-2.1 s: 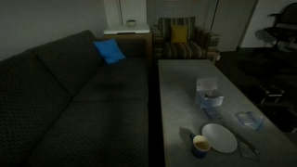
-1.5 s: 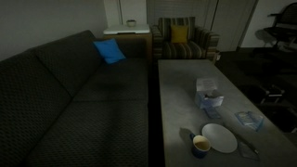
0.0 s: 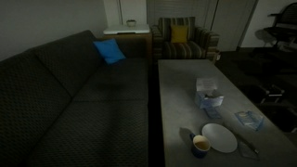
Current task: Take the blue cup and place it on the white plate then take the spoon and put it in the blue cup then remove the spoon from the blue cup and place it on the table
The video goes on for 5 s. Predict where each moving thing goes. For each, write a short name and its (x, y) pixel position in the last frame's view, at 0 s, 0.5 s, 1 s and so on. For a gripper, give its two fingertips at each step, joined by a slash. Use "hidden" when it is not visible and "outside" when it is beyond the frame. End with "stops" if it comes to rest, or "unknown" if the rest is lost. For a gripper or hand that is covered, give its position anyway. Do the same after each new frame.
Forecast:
gripper: outside outside outside outside outside outside outside/(291, 24) (265, 49)/(246, 50) (246, 71)/(228, 72) (246, 77)/(227, 78) (219, 91)/(202, 94)

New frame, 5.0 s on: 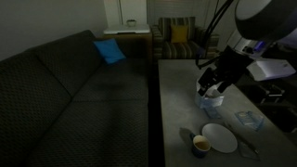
blue cup: (200, 146) (200, 146) (200, 146) (200, 146) (200, 146) (200, 146) (200, 146) (199, 145) (200, 140) (205, 131) (216, 127)
gripper: (219, 91)/(202, 94) (202, 110)/(187, 115) (197, 118)/(182, 124) (198, 126)/(183, 132) (197, 133)/(183, 141) (198, 136)/(183, 144) (191, 140)/(181, 146) (186, 140)/(184, 141) (189, 133)/(187, 134) (195, 121)/(193, 122) (205, 119)/(203, 120)

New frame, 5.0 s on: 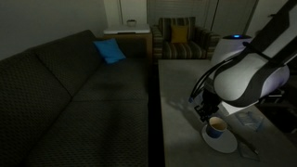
blue cup: (216, 127) (217, 132) (221, 134) (225, 135) stops
gripper: (205, 119)/(203, 120) (206, 123)/(204, 124) (211, 126)/(209, 127) (214, 127)/(212, 128) (215, 126)/(213, 127) (216, 127)/(208, 129) (209, 112)/(194, 116) (225, 109)/(209, 112) (252, 119)/(234, 122) (267, 136)/(251, 141) (266, 136)/(249, 141)

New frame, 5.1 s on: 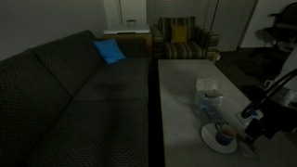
metal spoon: (240, 138) (240, 138) (240, 138) (240, 138) (240, 138) (240, 138) (240, 137) (241, 134) (240, 132) (244, 131) (252, 126)
clear square coaster: (249, 151) (249, 151) (249, 151) (249, 151) (249, 151) (249, 151) (249, 150) (250, 147) (249, 145) (251, 143) (253, 143)
gripper: (266, 136)/(249, 142) (271, 139)/(258, 152) (268, 138)/(257, 150) (264, 136)/(251, 147) (260, 131)/(246, 138) (257, 136)/(243, 142) (256, 138)/(242, 145) (252, 137)/(242, 143) (246, 137)/(242, 139) (247, 136)/(245, 138) (259, 130)/(257, 131)

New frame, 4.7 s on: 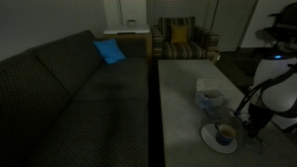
metal spoon: (247, 130) (252, 122) (248, 119) (251, 124) (244, 124) (237, 124) (235, 128) (238, 130) (240, 128) (257, 134) (258, 140)
gripper: (253, 135)/(251, 136) (258, 125)/(256, 127) (253, 122)/(251, 123) (262, 129)/(260, 130) (254, 124)/(253, 126) (242, 126)/(241, 128) (240, 131)/(238, 133) (243, 133)/(242, 135) (244, 130)/(242, 132) (264, 136)/(262, 138) (263, 142)/(261, 144)

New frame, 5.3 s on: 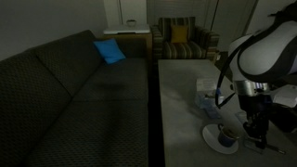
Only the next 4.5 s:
metal spoon: (257, 142) (258, 141) (263, 136) (258, 136) (252, 135) (246, 134) (243, 134) stops
gripper: (262, 144)/(261, 146) (264, 143)/(263, 145) (270, 138)/(269, 140) (264, 139)/(264, 141) (256, 137)/(255, 139) (256, 135)/(255, 138) (254, 130)/(251, 139) (244, 121)/(238, 134) (225, 110)/(217, 121) (216, 106)/(207, 116)

